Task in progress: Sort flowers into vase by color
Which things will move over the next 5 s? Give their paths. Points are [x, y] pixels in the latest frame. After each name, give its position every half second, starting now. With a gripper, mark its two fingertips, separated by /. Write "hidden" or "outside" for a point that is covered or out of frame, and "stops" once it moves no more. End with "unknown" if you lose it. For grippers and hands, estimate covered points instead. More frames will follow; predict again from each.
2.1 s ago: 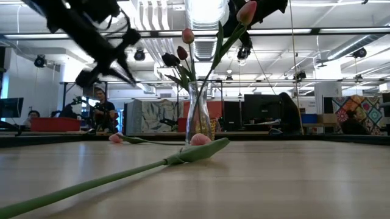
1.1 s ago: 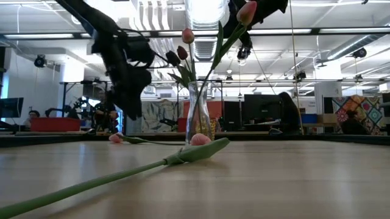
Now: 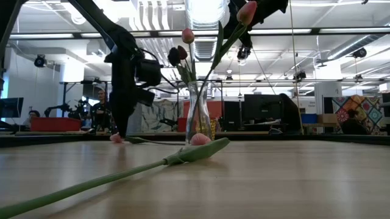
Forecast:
robot's left gripper: [122, 136]/[122, 136] [126, 119]/[128, 119] [128, 123]/[139, 119] [127, 133]/[137, 129] [128, 141]/[137, 137] [130, 141]/[132, 140] [128, 125]/[128, 125] [130, 63]/[130, 63] outside outside outside
robot's right gripper: [219, 38]/[219, 38] [219, 38]/[219, 38] [219, 38]/[219, 38] [218, 36]/[218, 36] [217, 34]/[217, 34] [216, 31]/[216, 32] [216, 31]/[216, 32] [216, 31]/[216, 31] [212, 24]/[212, 24] [213, 20]/[213, 20] [216, 14]/[216, 14]

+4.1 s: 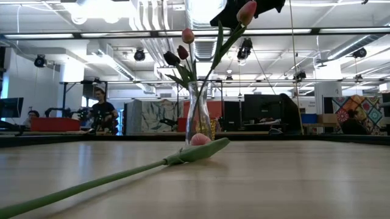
pink tulip with green stem: hidden hidden [187, 9] [189, 14] [193, 23] [200, 35] [205, 45] [213, 47] stops
robot's left gripper: outside outside outside outside [199, 7]/[199, 7] [208, 19]/[208, 18] [205, 23]/[207, 18] [181, 13]/[183, 5] [160, 21]/[161, 16] [138, 26]/[138, 26] [130, 20]/[130, 20]
robot's right gripper: [212, 23]/[212, 24] [214, 19]/[214, 19] [217, 12]/[217, 12] [221, 6]/[221, 6] [222, 6]/[222, 6] [222, 7]/[222, 7] [222, 7]/[222, 7] [222, 7]/[222, 7] [247, 10]/[247, 10] outside outside

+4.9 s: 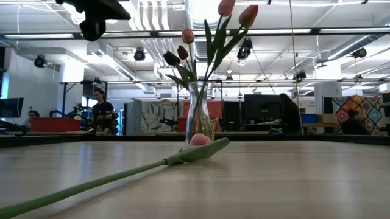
pink tulip with green stem: [144, 168] [143, 168] [143, 168] [140, 168] [151, 142] [164, 48] hidden hidden [196, 5] [201, 10] [203, 16]
robot's left gripper: [129, 18]/[129, 18] [129, 26]/[129, 26] [126, 26]/[126, 26] [125, 28]/[125, 28] [125, 30]/[125, 30] [124, 24]/[124, 24] [123, 22]/[123, 22] [119, 17]/[119, 17] [119, 16]/[119, 16] [123, 13]/[123, 13] [126, 18]/[126, 18]
robot's right gripper: outside [225, 18]/[226, 19] [192, 94]/[216, 106] [195, 148]/[212, 154] [193, 125]/[193, 125] [173, 16]/[173, 16] outside outside outside outside [207, 1]/[207, 1]

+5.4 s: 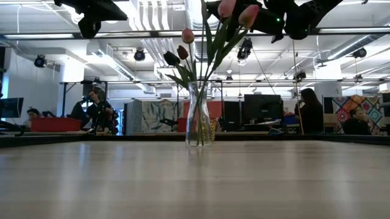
pink tulip with green stem: [204, 22] [200, 39] [199, 45] [200, 51] [196, 62] [196, 67] stops
robot's left gripper: [126, 18]/[126, 18] [125, 19]/[125, 19] [123, 17]/[123, 17] [122, 15]/[122, 15] [122, 15]/[122, 15] [124, 13]/[124, 13] [138, 5]/[138, 5] [149, 12]/[149, 12] [143, 33]/[143, 33] [126, 49]/[126, 49] [117, 56]/[117, 56]
robot's right gripper: [207, 6]/[207, 6] [199, 14]/[199, 14] [198, 14]/[198, 20] [200, 19]/[199, 27] [198, 20]/[200, 34] [202, 4]/[203, 17] [219, 1]/[219, 3] [238, 21]/[238, 21] [253, 36]/[253, 36] [264, 55]/[264, 55] [277, 55]/[277, 55]

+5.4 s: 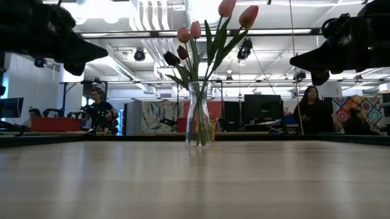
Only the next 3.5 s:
robot's left gripper: [107, 54]/[107, 54] [101, 63]/[101, 63] [104, 71]/[104, 71] stops
robot's right gripper: [290, 60]/[290, 60] [300, 64]/[300, 64] [300, 66]/[300, 66] [299, 77]/[299, 77] stops

